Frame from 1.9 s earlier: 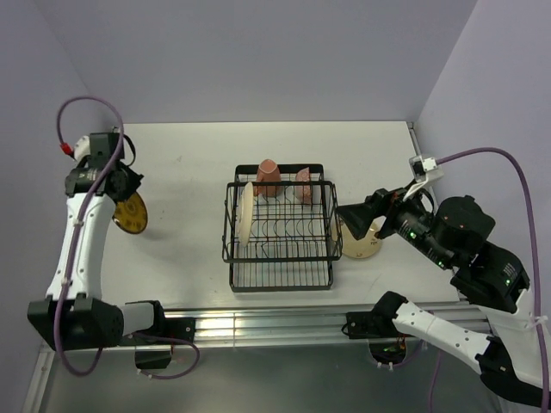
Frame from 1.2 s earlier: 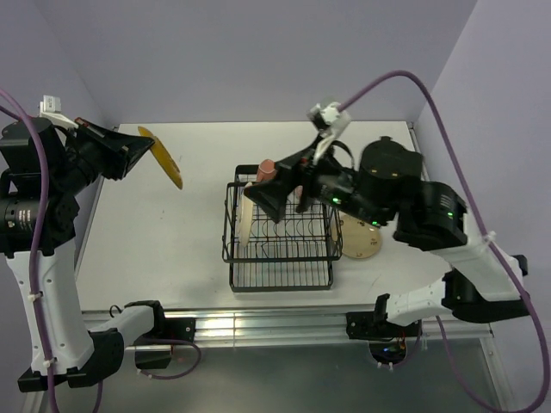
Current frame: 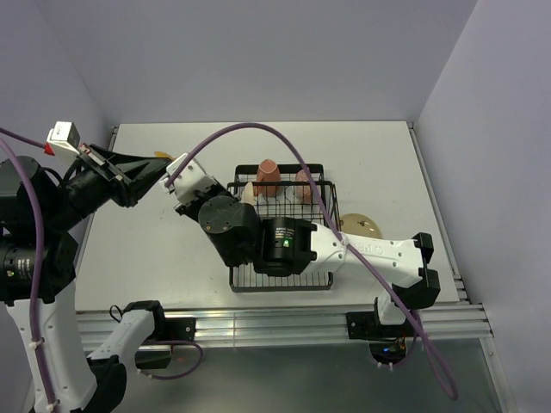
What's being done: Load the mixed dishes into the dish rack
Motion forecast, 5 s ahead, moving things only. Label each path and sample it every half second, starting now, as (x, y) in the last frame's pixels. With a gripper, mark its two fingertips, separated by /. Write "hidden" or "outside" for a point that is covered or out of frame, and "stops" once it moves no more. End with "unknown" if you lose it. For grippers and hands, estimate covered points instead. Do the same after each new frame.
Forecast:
yellow patterned plate: (176, 178) (200, 162) (332, 136) (299, 188) (300, 202) (297, 208) (298, 209) (301, 208) (296, 210) stops
robot's left gripper: (170, 160)/(170, 160) (159, 158)/(159, 132) (155, 181)/(166, 158) (155, 187)/(169, 166) (155, 190)/(172, 169) (156, 196)/(174, 175) (159, 201)/(176, 180) (161, 204)/(179, 183) stops
robot's right gripper: (199, 180)/(201, 178) (216, 170)/(220, 168) (328, 147)/(333, 147) (304, 206)/(308, 205) (308, 214)/(312, 213) (303, 219)/(307, 219) (302, 219)/(306, 219) (305, 217)/(309, 217) (303, 221)/(309, 220) (287, 228)/(313, 226) (295, 218)/(331, 217)

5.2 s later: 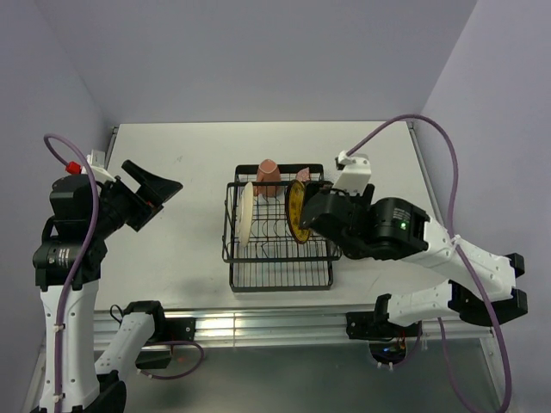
cream floral plate: hidden (356, 236) (356, 236) (356, 236) (355, 234) (354, 230) (356, 220) (370, 199) (391, 180) (381, 152) (352, 149)
robot's left gripper: (161, 205)/(179, 184) (162, 205)/(181, 186) (168, 209)/(188, 191) (176, 213)/(195, 197) (180, 216)/(198, 202) (180, 217)/(198, 203) (181, 218)/(200, 204) (182, 220)/(200, 206) (180, 217)/(199, 203) (218, 148)/(241, 146) (254, 147)/(277, 150)
robot's right gripper: (306, 207)/(342, 208) (365, 158)/(402, 170) (377, 208)/(402, 227) (357, 239)/(376, 260) (355, 241)/(366, 260) (357, 241)/(361, 250) (362, 246)/(362, 246) (385, 216)/(385, 216) (410, 201)/(410, 201) (409, 170)/(409, 170) (384, 159)/(384, 159)

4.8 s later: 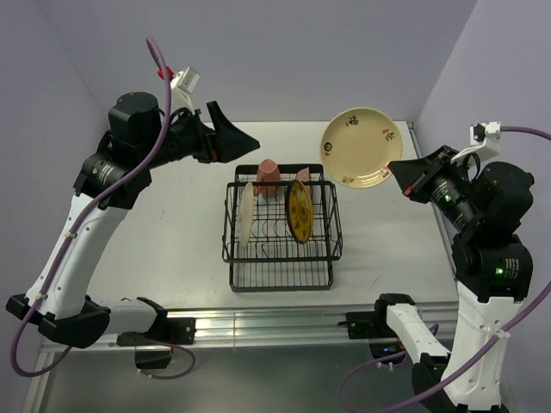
cream floral plate: (362, 148) (333, 152) (312, 159) (277, 166) (263, 185) (271, 190) (271, 191) (268, 199) (265, 202) (263, 206) (263, 208)
robot's left gripper: (236, 143)/(258, 143) (277, 148)/(299, 155) (300, 154)/(302, 154) (262, 162)/(265, 162) (251, 183)/(254, 183) (259, 186)/(262, 187) (259, 188)/(262, 188) (256, 194)/(259, 194) (253, 196)/(256, 197) (252, 200)/(255, 200) (252, 202)/(256, 203)
robot's right gripper: (392, 161)/(392, 161) (366, 161)/(366, 161) (343, 164)/(343, 164) (344, 155)/(369, 164) (344, 161)/(370, 171) (333, 178)/(360, 186) (310, 189)/(339, 191) (292, 209)/(320, 207) (286, 217)/(312, 216) (285, 216)/(310, 215) (284, 218)/(302, 218)

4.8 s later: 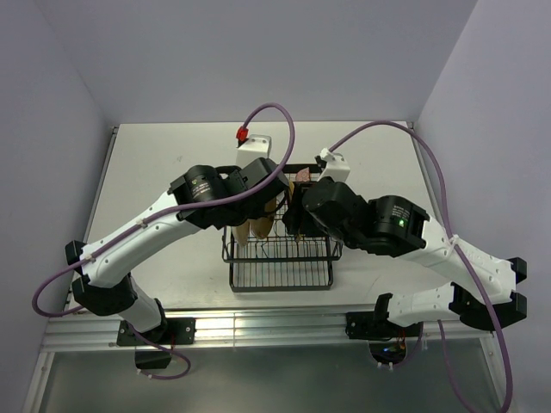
robot's left gripper: (253, 202)/(256, 202) (253, 203)/(256, 204) (256, 205)/(260, 205) (252, 206)/(271, 209) (253, 205)/(274, 209) (250, 202)/(274, 205) (245, 184)/(277, 187) (168, 152)/(200, 146) (153, 161)/(184, 153) (142, 168)/(170, 159) (153, 172)/(182, 165)
robot's right gripper: (284, 217)/(304, 217) (288, 215)/(299, 216) (278, 217)/(305, 218) (281, 217)/(308, 218) (283, 217)/(310, 218) (281, 219)/(309, 219) (286, 205)/(318, 207) (247, 191)/(280, 191) (241, 207)/(262, 205) (251, 223)/(266, 221) (263, 218)/(265, 218)

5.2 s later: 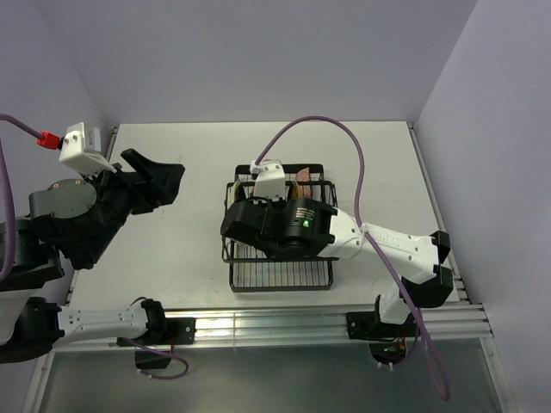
cream floral plate: hidden hidden (275, 202) (281, 210) (281, 213) (281, 214) (278, 213) stops
robot's left gripper: (154, 172)/(183, 165) (164, 173)/(193, 167) (166, 174)/(196, 168) (170, 175)/(200, 170) (171, 176)/(200, 171) (176, 176)/(206, 171) (181, 179)/(212, 175) (187, 181)/(218, 177) (188, 182)/(220, 178) (193, 184)/(223, 180) (194, 184)/(224, 181)
robot's right gripper: (263, 218)/(265, 218) (263, 213)/(265, 212) (269, 212)/(271, 211) (273, 220)/(275, 220) (274, 222)/(276, 222) (279, 226)/(281, 226) (267, 228)/(293, 225) (265, 223)/(291, 219) (305, 200)/(314, 200) (324, 209)/(324, 209) (309, 212)/(309, 212)

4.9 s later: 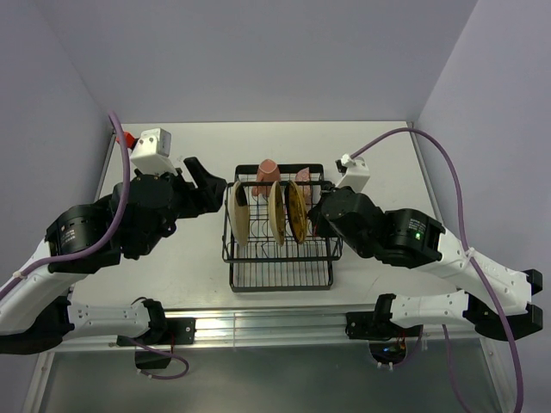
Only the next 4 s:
robot's left gripper: (194, 184)/(224, 181) (196, 185)/(227, 181) (196, 185)/(227, 181) (196, 186)/(227, 182) (190, 187)/(220, 183) (188, 189)/(218, 186) (186, 189)/(215, 186) (186, 191)/(216, 187) (169, 202)/(202, 196)
robot's right gripper: (311, 212)/(311, 212) (308, 213)/(308, 213) (317, 211)/(317, 211) (311, 207)/(330, 207) (301, 201)/(320, 200) (297, 196)/(318, 195) (297, 196)/(319, 195) (310, 189)/(346, 189) (330, 210)/(363, 209)

